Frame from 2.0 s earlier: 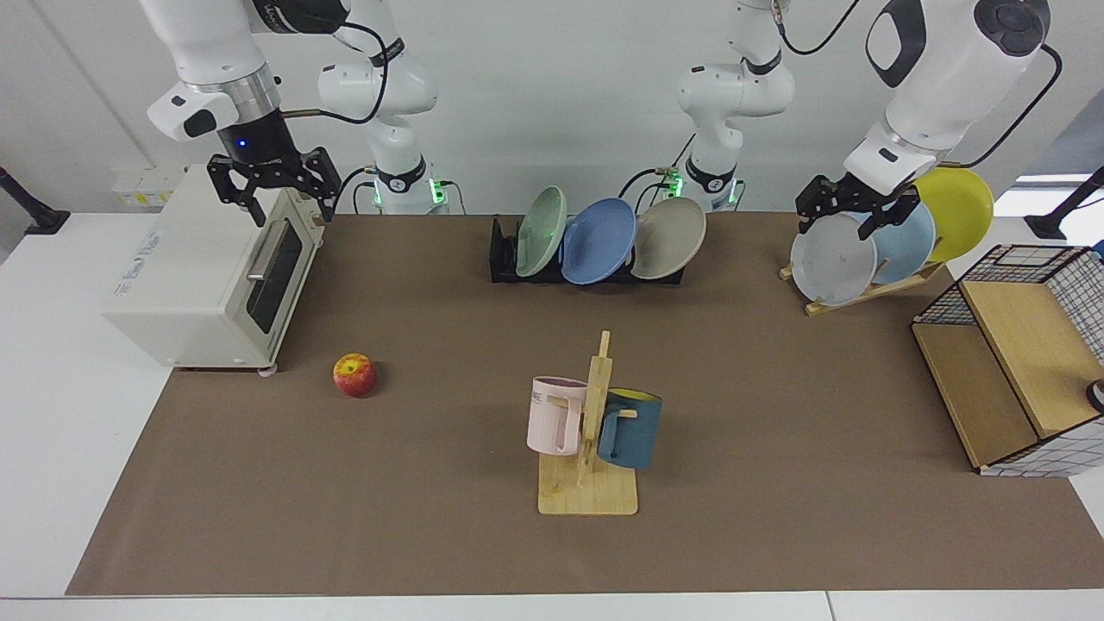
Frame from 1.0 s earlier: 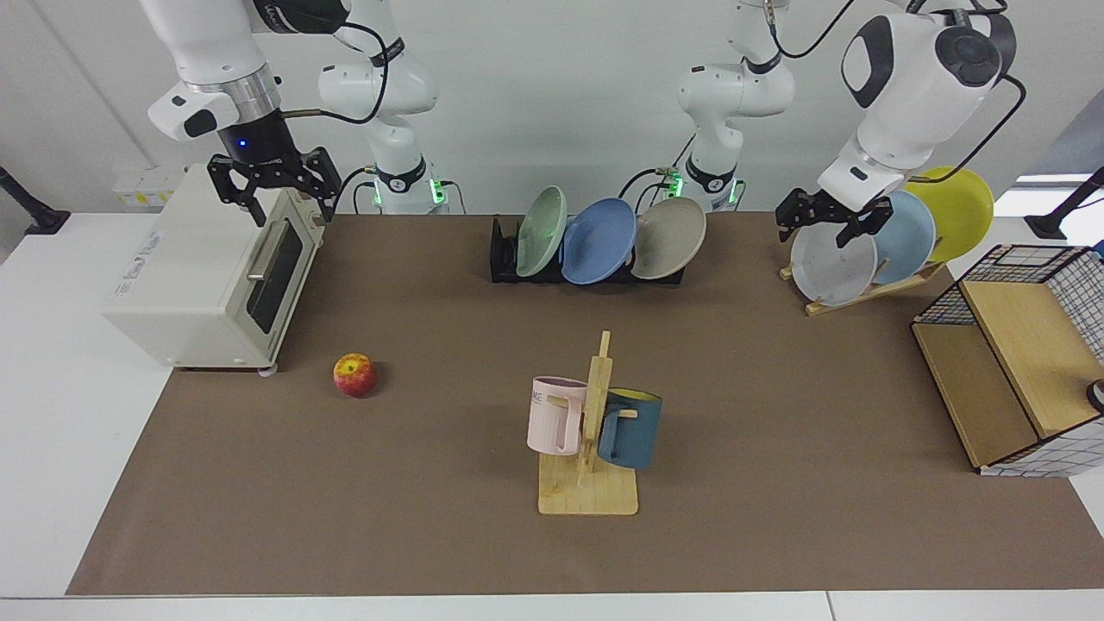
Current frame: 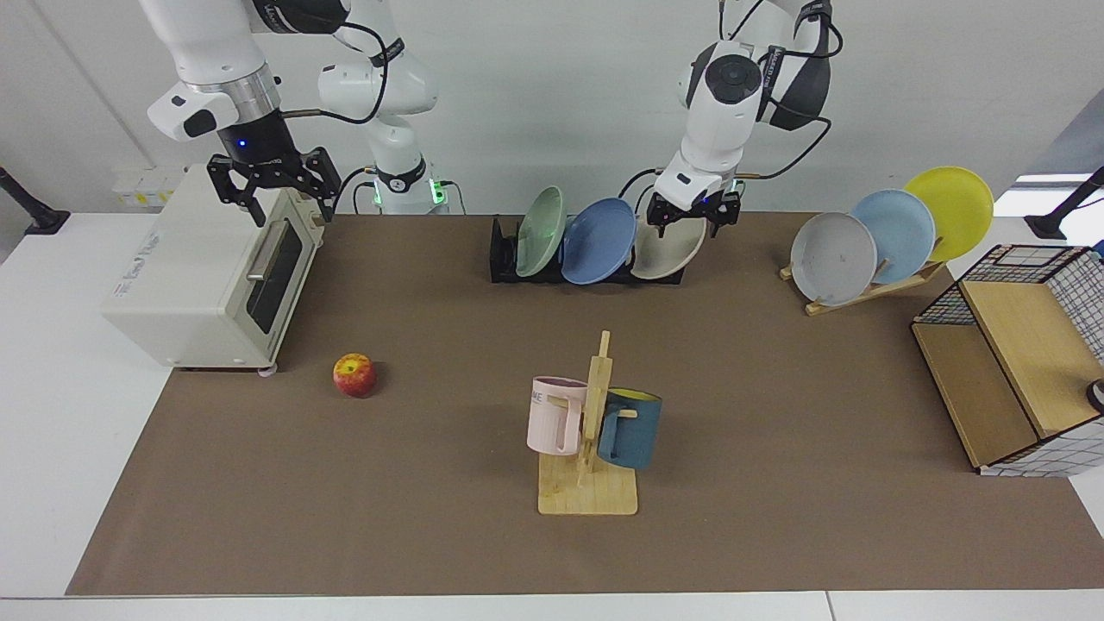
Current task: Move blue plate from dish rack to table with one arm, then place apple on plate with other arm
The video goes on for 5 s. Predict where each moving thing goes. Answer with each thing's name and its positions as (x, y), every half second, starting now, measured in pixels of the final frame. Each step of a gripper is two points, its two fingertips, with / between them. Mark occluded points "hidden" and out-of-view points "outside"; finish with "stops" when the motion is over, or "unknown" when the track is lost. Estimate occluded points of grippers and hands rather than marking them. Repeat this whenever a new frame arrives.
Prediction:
blue plate: (599, 240) (599, 240) (599, 240) (605, 235) (632, 230) (673, 270) (620, 311) (582, 323) (568, 328) stops
robot's left gripper: (663, 234)/(710, 233) (630, 224)/(676, 224) (625, 227)/(655, 228) (643, 227)/(646, 227) (675, 215)/(678, 215) (728, 258)/(730, 259) (665, 306)/(667, 306) (629, 321)/(632, 321) (607, 328)/(614, 330) (634, 312)/(673, 324) (702, 265)/(755, 273)
robot's right gripper: (265, 223)/(327, 219) (265, 223)/(327, 219) (265, 223)/(327, 219) (265, 223)/(327, 219) (265, 223)/(327, 219) (265, 223)/(327, 219) (266, 223)/(328, 219) (270, 235)/(332, 227) (284, 299)/(338, 293) (309, 360)/(359, 352) (332, 382)/(380, 373)

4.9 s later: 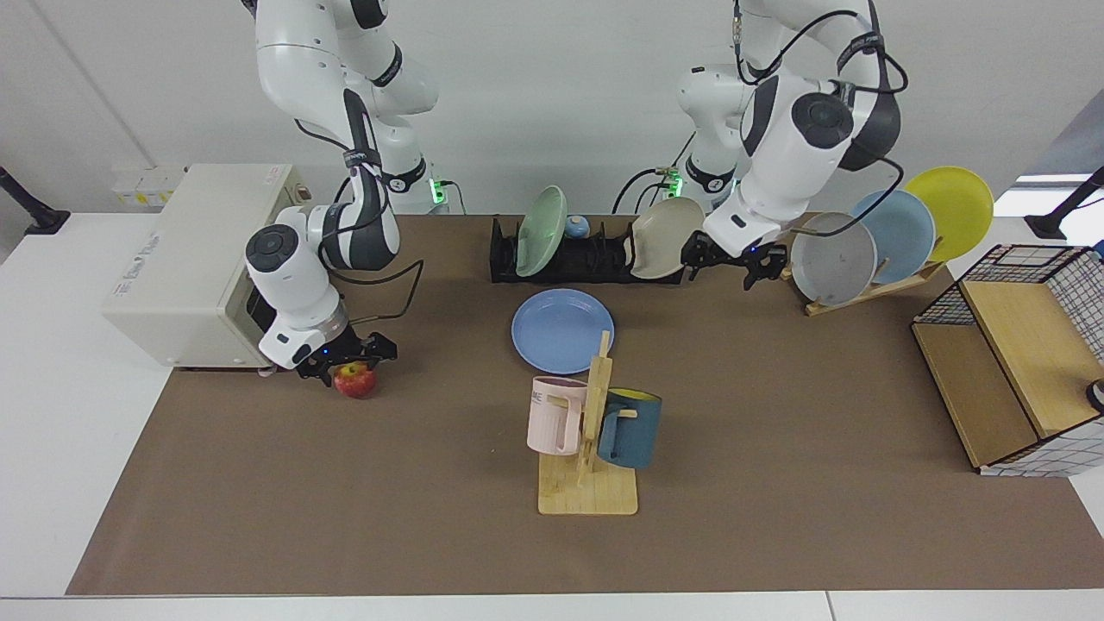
red apple: (354, 376) (352, 376) (351, 378) (347, 382) (375, 351) (488, 310) (564, 301) (563, 312) stops
robot's left gripper: (693, 276)/(743, 285) (767, 233)/(826, 229) (775, 229)/(832, 226) (795, 229)/(852, 227) (835, 228)/(893, 228) (828, 228)/(887, 230) stops
robot's right gripper: (330, 382)/(378, 373) (329, 384)/(377, 373) (333, 388)/(379, 377) (332, 398)/(368, 389) (360, 364)/(399, 354) (483, 317)/(519, 311) (548, 315)/(581, 313) (546, 325)/(579, 323) (543, 329)/(575, 328) (540, 328)/(584, 326) (493, 331)/(543, 329)

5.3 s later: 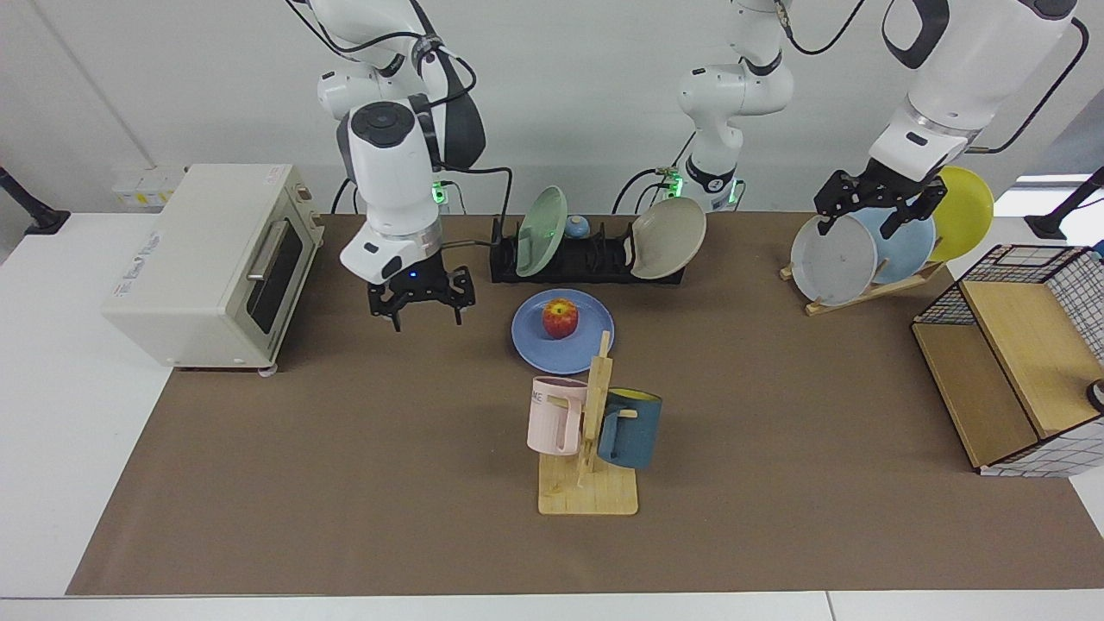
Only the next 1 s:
robot's right gripper: (403, 328)/(458, 322) (336, 304)/(393, 296) (293, 280)/(353, 275)

